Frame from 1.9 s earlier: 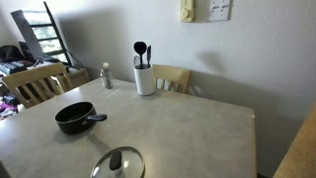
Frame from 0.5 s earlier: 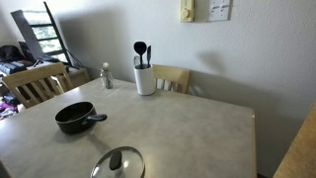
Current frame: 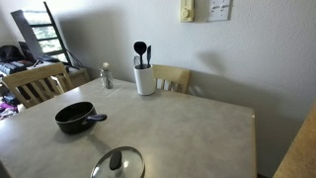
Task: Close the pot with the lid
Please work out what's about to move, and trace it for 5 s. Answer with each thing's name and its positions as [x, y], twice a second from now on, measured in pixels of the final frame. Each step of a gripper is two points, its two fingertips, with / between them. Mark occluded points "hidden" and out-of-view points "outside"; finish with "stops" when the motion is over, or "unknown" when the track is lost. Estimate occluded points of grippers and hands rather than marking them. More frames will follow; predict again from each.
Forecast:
gripper: outside outside outside outside outside outside outside outside outside [18, 101]/[5, 90] [41, 124]/[29, 111]

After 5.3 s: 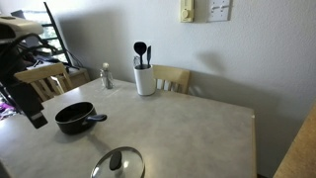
gripper: [43, 124]/[26, 112] [62, 169]/[21, 163] [75, 174]/[30, 170] [101, 153]/[69, 149] [108, 160]/[78, 157] [112, 157]/[83, 156] [131, 166]/[105, 167] [137, 161]/[113, 162] [138, 161]/[114, 161] [132, 161]/[108, 159] [125, 159]/[100, 157]

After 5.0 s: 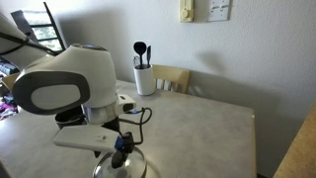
glass lid with black knob: [119, 168] [119, 168] [120, 168] [123, 167] [125, 162] [127, 156] [121, 141] [116, 131] [111, 124] [100, 111] [91, 103]
gripper: [125, 159]/[100, 157] [129, 156]/[103, 156] [133, 160]/[108, 162] [128, 167]/[116, 168] [127, 166]/[116, 167] [131, 153]/[120, 155] [125, 134]/[114, 135] [121, 126]/[110, 128] [116, 121]/[106, 123] [106, 106]/[97, 108] [84, 96]/[76, 98]

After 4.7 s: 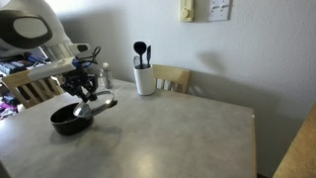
glass lid with black knob: [94, 104] [88, 103] [85, 103] [82, 101] [80, 101] [78, 103] [75, 105] [68, 107] [63, 111] stops
gripper: [95, 99]/[87, 101] [83, 97]/[75, 99] [86, 99]/[79, 101] [83, 98]/[76, 99] [80, 98]/[73, 100] [79, 99]/[72, 100] [76, 102]/[69, 103] [70, 103]/[62, 104] [64, 108]/[57, 108] stops

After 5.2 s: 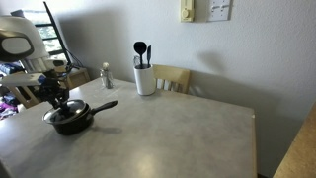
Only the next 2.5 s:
gripper: [65, 108]/[58, 108] [68, 107]/[61, 107] [70, 107]/[63, 107] [69, 109]/[62, 109] [70, 108]/[58, 109] [65, 97]/[47, 97]

